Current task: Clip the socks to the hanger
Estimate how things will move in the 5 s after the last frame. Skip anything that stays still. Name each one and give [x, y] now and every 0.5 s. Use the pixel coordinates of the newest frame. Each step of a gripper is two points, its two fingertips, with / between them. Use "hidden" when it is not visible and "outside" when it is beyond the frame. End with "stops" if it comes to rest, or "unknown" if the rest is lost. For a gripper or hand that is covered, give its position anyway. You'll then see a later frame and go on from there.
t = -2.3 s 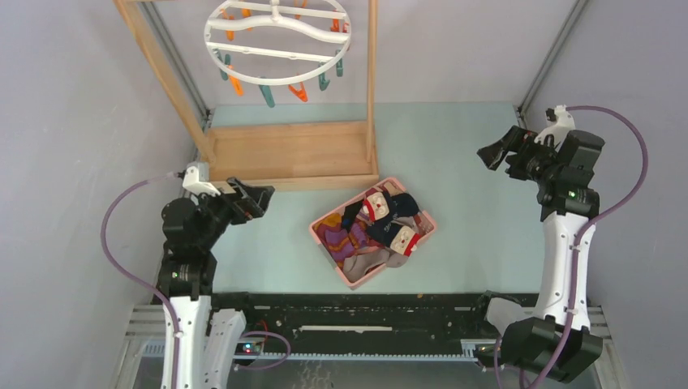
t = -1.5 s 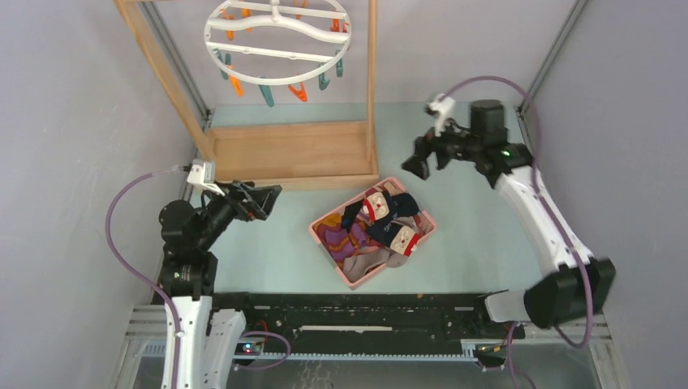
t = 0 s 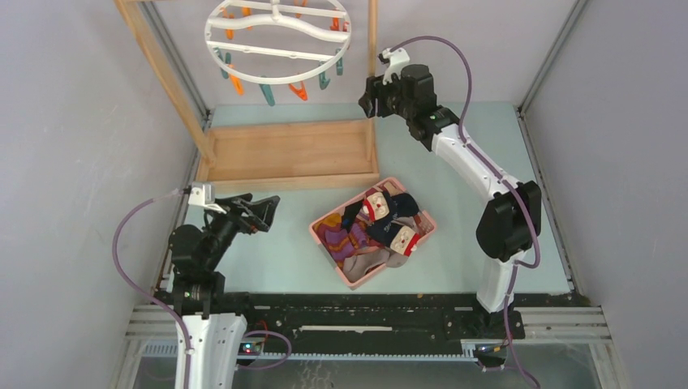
wooden hanger stand: [273, 132] [273, 132] [274, 132] [311, 133] [353, 135] [365, 136] [377, 136] stops
white round clip hanger: [277, 41] [277, 41] [278, 41] [324, 42] [377, 44] [387, 45] [397, 45] stops
orange clothes clip: [299, 92] [299, 92] [300, 92] [347, 93] [402, 95] [411, 97] [420, 100] [427, 98] stops
robot's left gripper: [252, 194]/[277, 196] [256, 193]/[279, 194] [256, 191]/[279, 192] [260, 192]/[281, 194] [264, 190]/[284, 193] [268, 188]/[287, 191] [273, 186]/[289, 191] [286, 197]/[299, 200] [303, 208]/[316, 211] [303, 207]/[315, 210] [315, 211]/[326, 218]
robot's right gripper: [362, 101]/[378, 95] [361, 87]/[379, 81] [369, 85]/[377, 83] [404, 87]/[411, 85] [457, 90]/[463, 89] [480, 91]/[498, 88] [464, 134]/[488, 117] [394, 222]/[398, 198] [378, 211]/[391, 196] [384, 209]/[388, 204] [394, 198]/[394, 198]

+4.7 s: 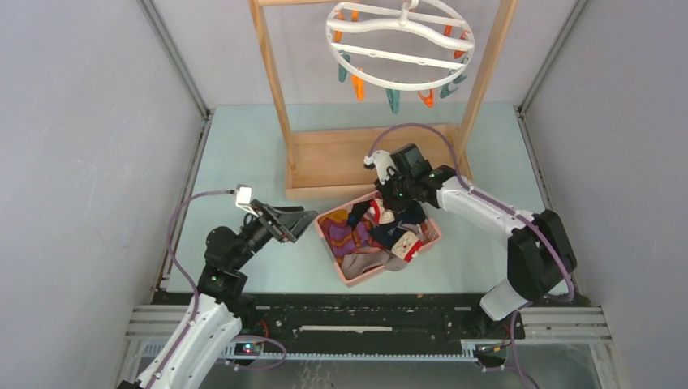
navy Santa sock: [397, 212] [398, 214] [400, 216] [397, 215] [393, 210] [392, 211] [392, 213] [393, 218] [395, 226] stops
robot's left gripper: [303, 208]/[316, 211] [331, 218]/[342, 231] [366, 201]/[377, 212] [385, 205]/[389, 209] [376, 197]/[376, 197] [377, 194]/[377, 194] [376, 195]/[378, 188] [348, 204]/[361, 212] [360, 198]/[373, 228] [378, 206]/[384, 229] [387, 217]/[387, 218]
robot's right gripper: [386, 206]/[386, 206] [398, 201]/[398, 201] [398, 206]/[398, 206] [396, 205]/[396, 205] [400, 214]/[400, 190] [385, 211]/[386, 194] [383, 199]/[383, 199] [409, 200]/[409, 200] [401, 220]/[401, 220] stops

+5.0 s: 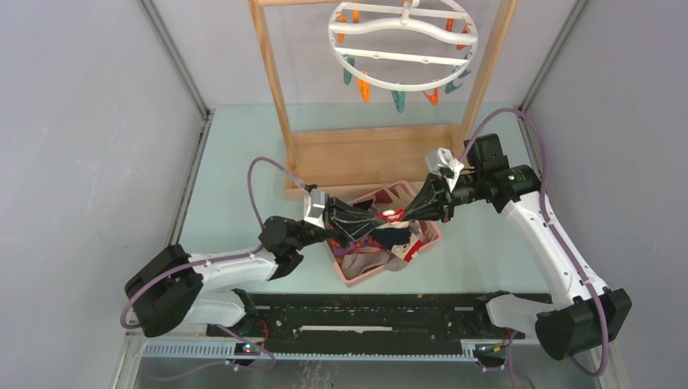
navy Santa sock: [392, 228] [388, 220] [383, 219] [382, 218] [384, 212] [384, 205] [381, 202] [373, 199] [369, 197] [371, 195] [385, 182]
robot's left gripper: [387, 218]/[387, 218] [380, 207]/[380, 207] [373, 205]/[373, 205] [372, 204]/[372, 204] [377, 188]/[377, 188] [380, 180]/[380, 180] [374, 181]/[374, 181] [368, 184]/[368, 184] [366, 182]/[366, 182] [365, 181]/[365, 181] [376, 179]/[376, 179]
robot's right gripper: [399, 217]/[399, 217] [420, 196]/[421, 181] [457, 163]/[468, 132] [457, 150]/[466, 117] [430, 164]/[437, 137] [430, 164]/[448, 141] [425, 128]/[442, 117] [418, 112]/[433, 103] [417, 93]/[431, 85] [418, 90]/[429, 84] [420, 91]/[420, 91]

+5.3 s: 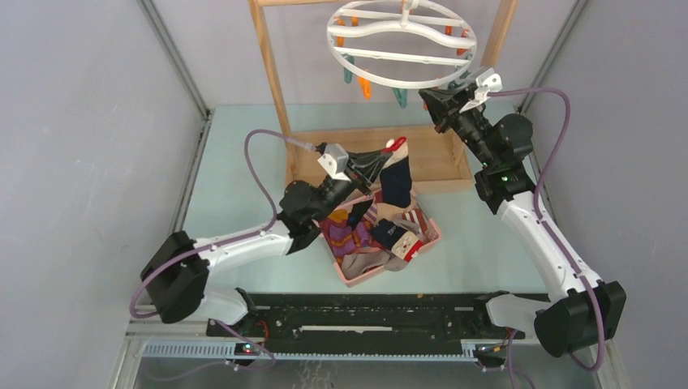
navy Santa sock: [396, 173] [406, 168] [417, 162] [416, 161] [414, 159] [413, 158] [413, 156] stops
orange clothes clip: [428, 101] [425, 105] [421, 108] stops
robot's left gripper: [390, 150]/[390, 150] [403, 140]/[403, 140] [410, 141]/[410, 141] [408, 136]/[408, 136] [408, 131]/[408, 131] [408, 126]/[408, 126] stops
robot's right gripper: [423, 89]/[423, 89] [419, 94]/[419, 94] [417, 97]/[417, 97] [416, 99]/[416, 99] [414, 100]/[414, 100] stops

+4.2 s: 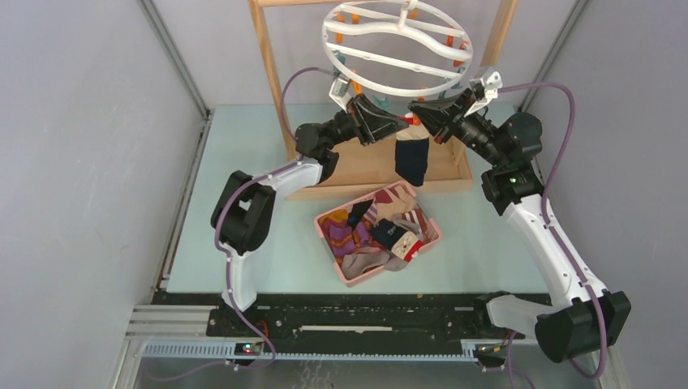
navy Santa sock: [412, 150] [412, 152] [412, 153] [411, 155] [411, 157] [411, 158] [410, 158] [409, 156] [407, 155] [404, 164] [407, 179]
orange clothes clip: [417, 112] [417, 112] [417, 112] [417, 110] [416, 108] [412, 106] [408, 106] [409, 105] [412, 103] [403, 100] [388, 97]
robot's left gripper: [408, 121]/[408, 121] [408, 119]/[408, 119] [409, 125]/[409, 125] [410, 130]/[410, 130] [409, 129]/[409, 129] [409, 129]/[409, 129] [409, 129]/[409, 129] [406, 126]/[406, 126] [406, 125]/[406, 125] [404, 135]/[404, 135] [402, 159]/[402, 159]
robot's right gripper: [410, 104]/[410, 104] [409, 105]/[409, 105] [410, 103]/[410, 103] [409, 106]/[409, 106] [407, 111]/[410, 105] [404, 111]/[409, 103] [403, 105]/[406, 100] [402, 104]/[407, 98] [401, 109]/[411, 97] [405, 120]/[415, 105] [420, 160]/[427, 142]

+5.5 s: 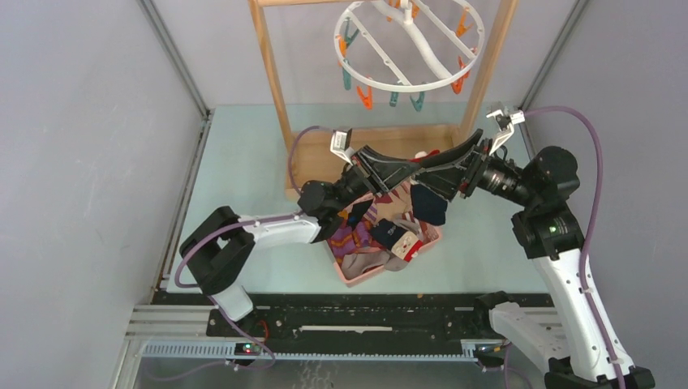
navy Santa sock: [428, 191] [433, 199] [438, 210] [430, 206] [410, 207] [402, 214] [386, 223] [379, 220] stops
robot's left gripper: [419, 162]/[419, 162] [436, 179]/[436, 179] [439, 181]/[439, 181] [432, 182]/[432, 182] [411, 182]/[411, 182] [399, 195]/[399, 195] [382, 203]/[382, 203] [369, 197]/[369, 197] [365, 196]/[365, 196] stops
robot's right gripper: [414, 173]/[421, 160] [416, 168]/[424, 159] [427, 174]/[439, 160] [420, 174]/[431, 163] [400, 172]/[408, 163] [418, 153]/[440, 134] [429, 139]/[451, 123] [411, 125]/[436, 100] [406, 113]/[429, 92] [404, 107]/[422, 91] [407, 99]/[422, 86]

